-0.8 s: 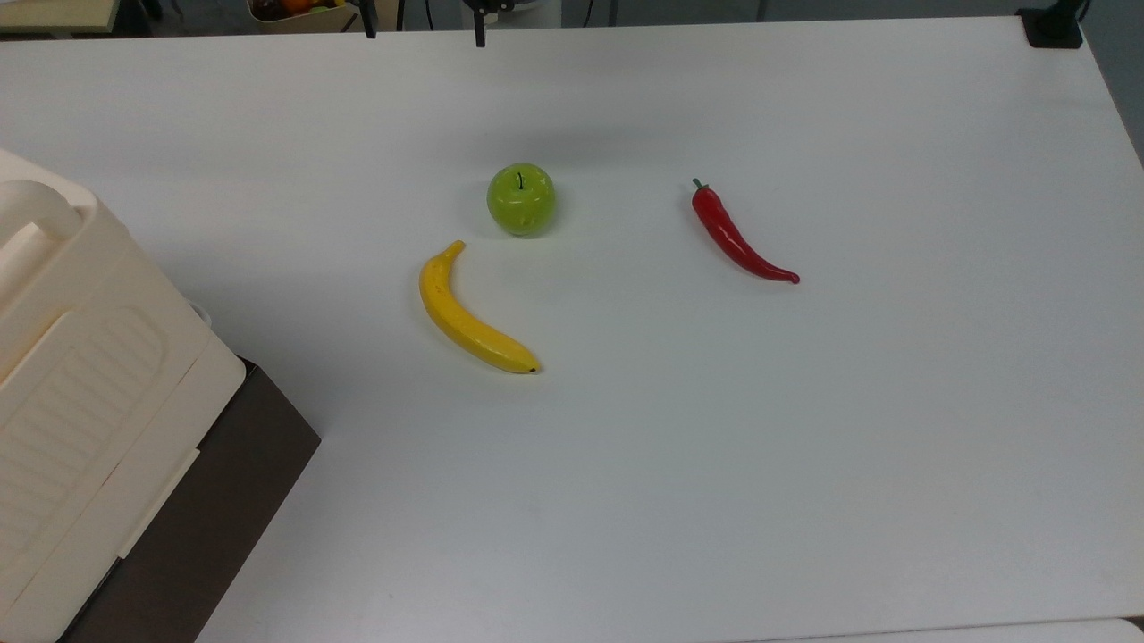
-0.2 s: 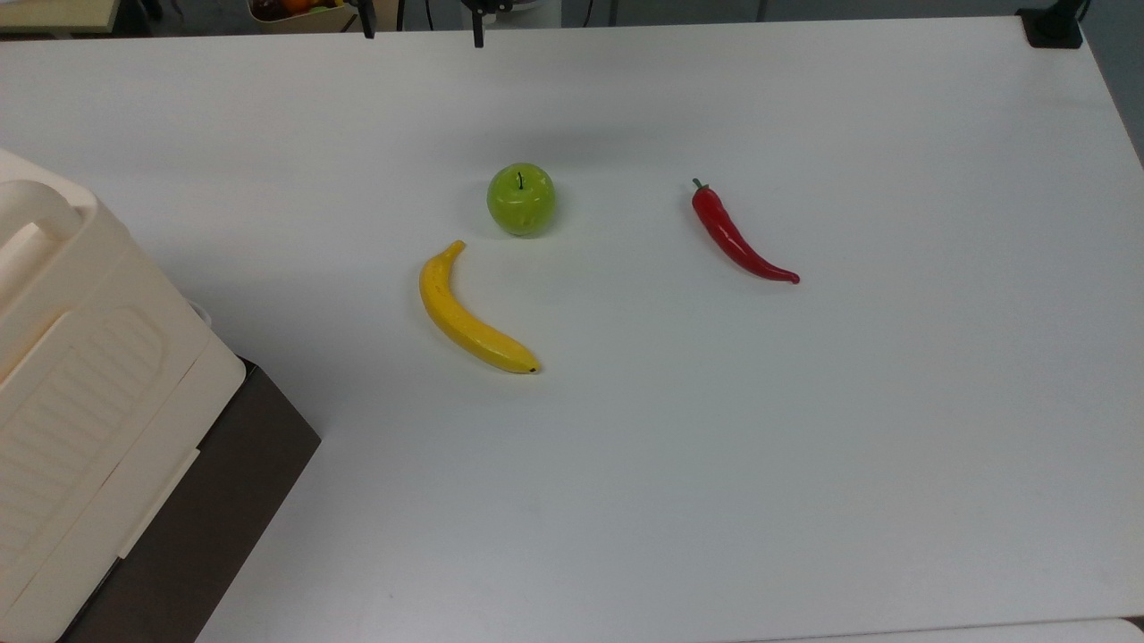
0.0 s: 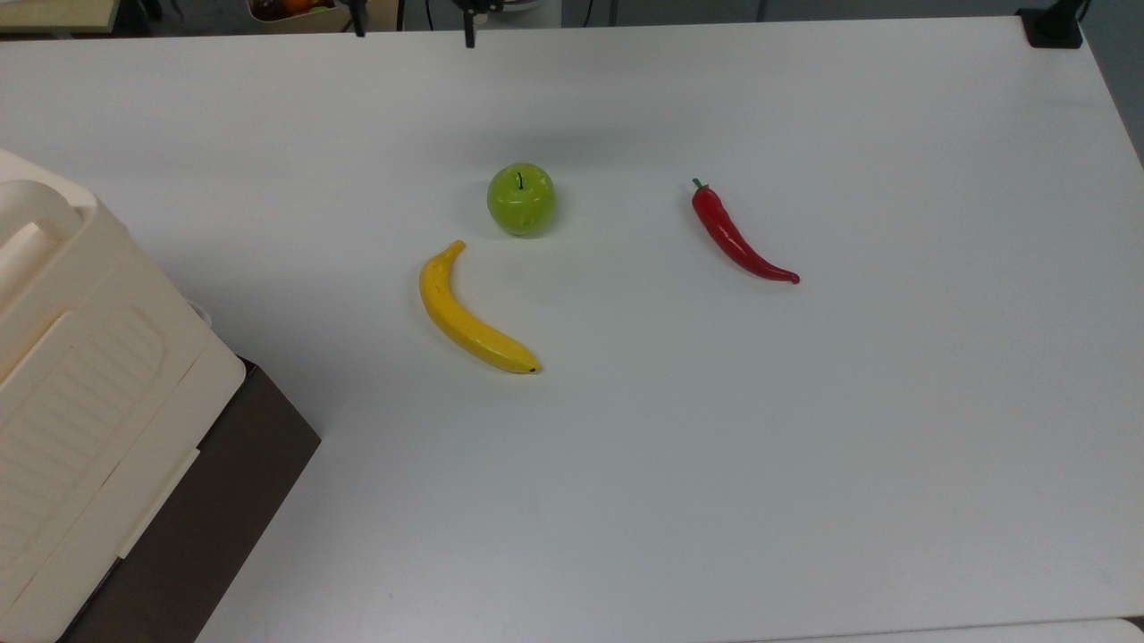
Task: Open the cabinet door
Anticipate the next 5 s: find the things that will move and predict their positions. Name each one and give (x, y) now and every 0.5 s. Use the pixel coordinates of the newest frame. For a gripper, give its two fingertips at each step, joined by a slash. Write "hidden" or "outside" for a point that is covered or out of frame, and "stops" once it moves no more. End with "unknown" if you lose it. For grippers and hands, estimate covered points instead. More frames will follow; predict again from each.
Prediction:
cream cabinet door: hidden hidden hidden hidden hidden hidden hidden hidden (93, 216) (95, 198) (97, 188)
gripper: (368, 33)/(468, 43) (263, 74)/(362, 99) (181, 136)/(268, 183) (124, 186)/(210, 236) (112, 232)/(194, 275) (127, 264)/(177, 290) (139, 274)/(155, 282) (144, 268)/(159, 276) (169, 230)/(189, 242) (162, 154)/(244, 204) (100, 50)/(198, 106)

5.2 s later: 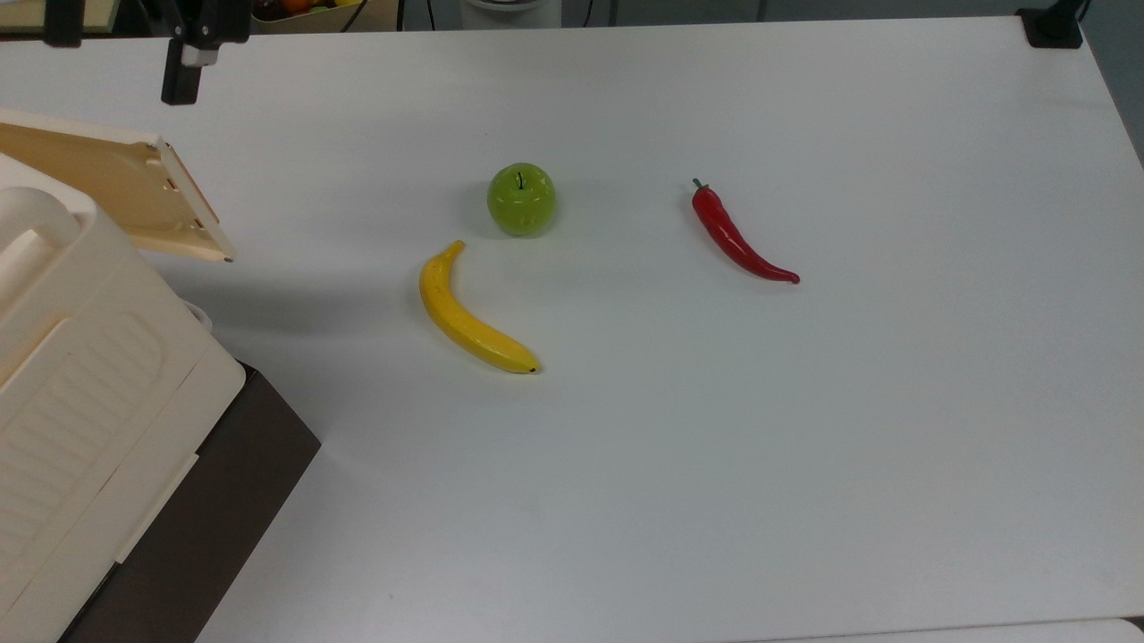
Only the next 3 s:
cream cabinet door: (98, 186) (100, 181) (102, 167) (94, 102) (61, 59) (24, 38) (13, 30)
gripper: (63, 48)/(168, 101) (72, 150)/(180, 199) (76, 147)/(184, 198) (83, 53)/(196, 104) outside/(180, 18) (168, 16)/(283, 38) (361, 74)/(466, 84)

